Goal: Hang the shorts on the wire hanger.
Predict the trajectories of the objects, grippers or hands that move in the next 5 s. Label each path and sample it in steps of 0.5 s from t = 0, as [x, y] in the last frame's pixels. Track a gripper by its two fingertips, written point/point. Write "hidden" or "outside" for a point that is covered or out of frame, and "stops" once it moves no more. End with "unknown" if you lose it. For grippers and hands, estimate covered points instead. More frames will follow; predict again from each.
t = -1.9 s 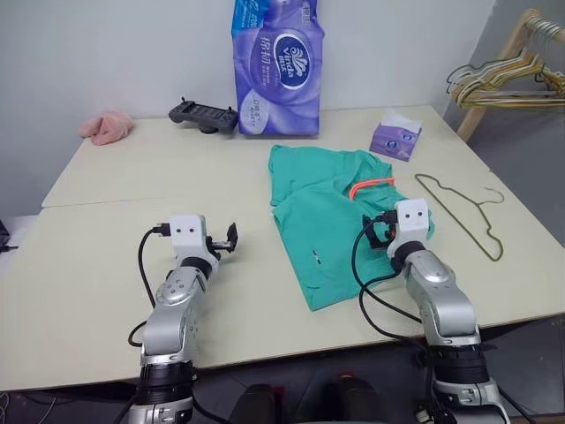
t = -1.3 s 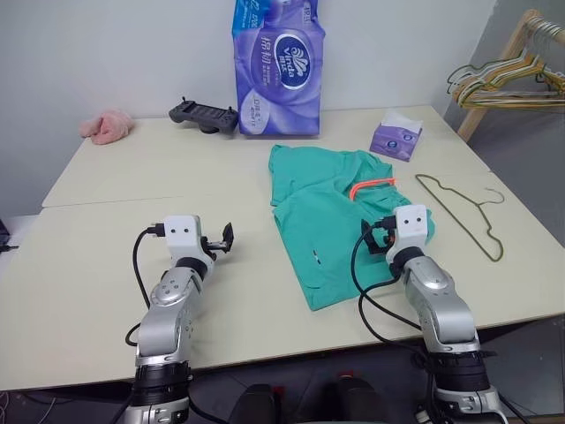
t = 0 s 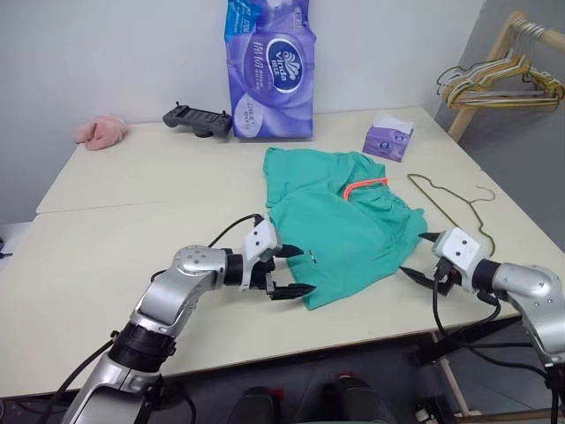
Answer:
green shorts: [334, 222] [332, 221] [331, 221] [329, 221] [309, 212] [269, 262] [257, 135] [253, 111] [255, 222] [258, 258] [261, 266]
olive wire hanger: [459, 210] [457, 210] [456, 209] [455, 208] [446, 206] [469, 217] [478, 220] [463, 215] [476, 223] stops
left gripper: [304, 252]/[317, 287] [312, 264]/[321, 295] [321, 276]/[324, 303] [325, 289]/[326, 304] [278, 268]/[279, 275] [194, 359]/[199, 372] outside [178, 137]/[177, 143] [172, 271]/[173, 275] [175, 333]/[178, 338] [172, 342]/[175, 347]
right gripper: [399, 266]/[418, 235] [403, 255]/[413, 226] [408, 244]/[408, 217] [409, 226]/[403, 214] [379, 229]/[375, 222] [344, 288]/[343, 282] [330, 114]/[328, 109] [311, 130]/[310, 125] [318, 260]/[319, 255] [334, 299]/[336, 294] [338, 319]/[340, 313]

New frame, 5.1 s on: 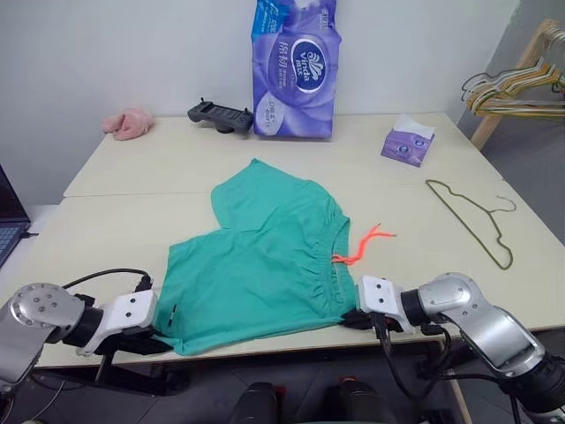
green shorts: [261, 268] [267, 272] [267, 273] [265, 273] [263, 273] [256, 275] [243, 281] [236, 284] [238, 284] stops
olive wire hanger: [478, 218] [478, 219] [478, 219] [477, 219] [475, 217] [467, 214] [449, 206] [440, 202] [442, 204] [443, 206] [444, 209]
left gripper: [171, 342]/[174, 348] [171, 343]/[174, 349] [169, 342]/[166, 360] [220, 298]/[214, 334] [279, 247]/[282, 286] [346, 207]/[362, 247] [374, 206]/[401, 240] [389, 205]/[422, 235] [385, 203]/[418, 233] [381, 201]/[413, 231] [377, 199]/[409, 229]
right gripper: [338, 322]/[341, 316] [340, 344]/[343, 338] [350, 358]/[346, 339] [363, 339]/[365, 307] [376, 301]/[385, 269] [403, 247]/[424, 221] [436, 231]/[463, 215] [449, 224]/[480, 215] [454, 225]/[482, 218] [459, 227]/[483, 220] [460, 231]/[474, 226]

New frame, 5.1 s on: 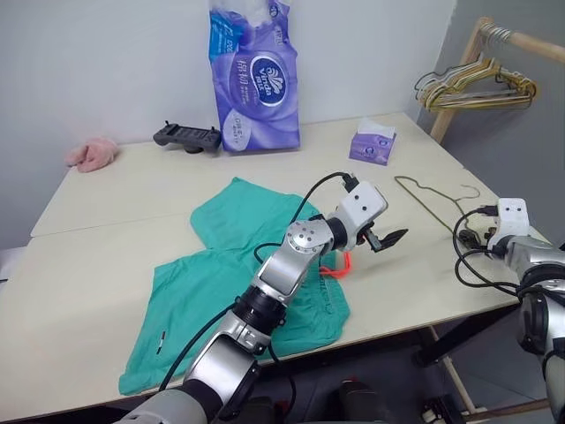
olive wire hanger: [444, 209] [448, 210] [444, 190] [400, 158] [362, 161] [336, 158] [329, 157] [328, 157] [332, 155] [340, 154] [344, 156]
left gripper: [377, 199]/[409, 229] [372, 194]/[403, 225] [352, 174]/[382, 204] [319, 122]/[344, 149] [300, 156]/[313, 185] [298, 172]/[307, 202] [299, 184]/[304, 208] [298, 183]/[303, 202] [299, 175]/[306, 198] [301, 165]/[310, 193] [304, 159]/[312, 190]
right gripper: [459, 231]/[471, 228] [462, 237]/[466, 233] [471, 219]/[474, 215] [452, 161]/[453, 156] [419, 147]/[420, 141] [395, 133]/[396, 128] [387, 125]/[388, 120] [387, 122]/[388, 116] [391, 123]/[392, 118] [394, 129]/[396, 124] [397, 137]/[399, 132]

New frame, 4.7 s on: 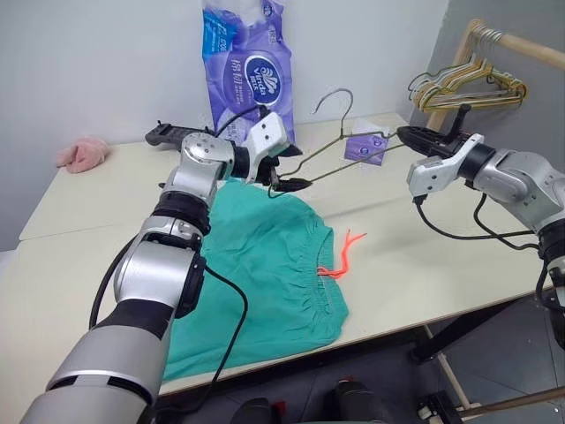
olive wire hanger: [343, 154] [345, 159] [347, 164] [346, 165] [343, 166] [341, 168] [339, 176] [340, 182] [341, 183] [341, 187] [369, 201]
left gripper: [304, 153]/[313, 184] [304, 164]/[311, 195] [304, 175]/[310, 205] [296, 181]/[302, 207] [290, 181]/[294, 197] [284, 180]/[286, 186] [279, 180]/[280, 184] [281, 181]/[282, 185] [282, 180]/[283, 184] [280, 171]/[283, 188] [269, 168]/[279, 201]
right gripper: [396, 133]/[398, 128] [398, 139]/[399, 135] [399, 145]/[400, 141] [393, 155]/[395, 144] [388, 174]/[390, 150] [382, 193]/[386, 157] [382, 192]/[391, 153] [380, 191]/[390, 157] [382, 185]/[386, 170] [388, 187]/[388, 183] [412, 217]/[414, 213]

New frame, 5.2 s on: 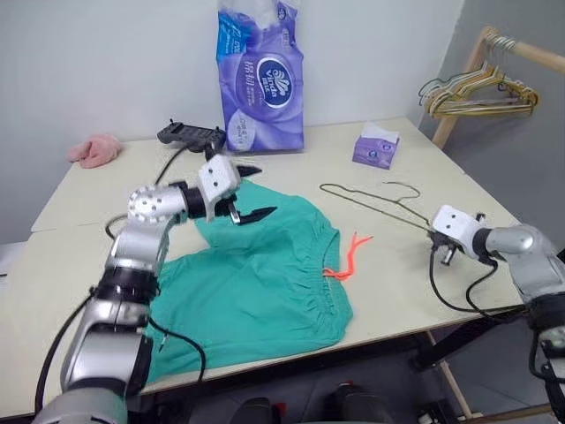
green shorts: [245, 284] [255, 282] [258, 281] [259, 281] [258, 281] [232, 281] [251, 278] [256, 276] [257, 268] [254, 252] [245, 253]
olive wire hanger: [388, 208] [406, 284] [409, 293] [392, 278] [387, 276] [365, 269] [371, 265] [365, 269] [358, 230] [337, 194] [317, 180]
left gripper: [262, 170]/[277, 208] [266, 244]/[286, 276] [262, 245]/[282, 280] [260, 242]/[282, 277] [260, 240]/[282, 276] [260, 231]/[280, 266] [260, 229]/[281, 263] [258, 234]/[279, 269] [257, 222]/[275, 255] [273, 108]/[283, 156] [274, 150]/[279, 193]
right gripper: [427, 234]/[430, 231] [437, 360]/[438, 354] [440, 369]/[441, 363] [415, 348]/[416, 342] [407, 345]/[408, 340] [378, 335]/[379, 329] [397, 337]/[398, 332] [390, 337]/[391, 332] [380, 291]/[380, 286] [372, 233]/[373, 228] [361, 211]/[363, 206]

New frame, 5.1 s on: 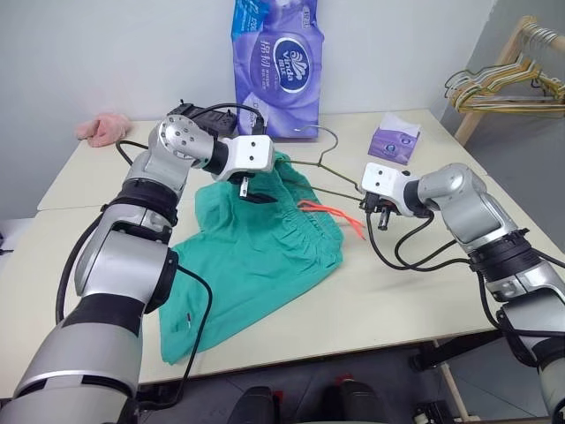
green shorts: [243, 254] [239, 252] [238, 251] [237, 250] [236, 249] [236, 248] [236, 247] [235, 249] [232, 253] [230, 254] [227, 254]
olive wire hanger: [313, 178] [294, 178] [290, 173] [288, 169] [286, 165] [284, 168] [282, 171] [280, 174] [260, 164] [256, 165] [252, 164]
left gripper: [274, 159]/[278, 201] [266, 160]/[268, 193] [264, 160]/[266, 193] [262, 161]/[263, 194] [261, 161]/[260, 194] [261, 167]/[260, 186] [260, 174]/[260, 178] [260, 180]/[260, 184] [247, 186]/[249, 190] [245, 192]/[247, 195] [242, 192]/[243, 195]
right gripper: [359, 207]/[361, 201] [350, 197]/[351, 192] [348, 194]/[350, 188] [348, 192]/[350, 186] [348, 190]/[350, 185] [348, 188]/[350, 182] [348, 186]/[350, 180] [341, 213]/[347, 176] [353, 250]/[372, 232] [295, 235]/[317, 224] [305, 231]/[326, 222]

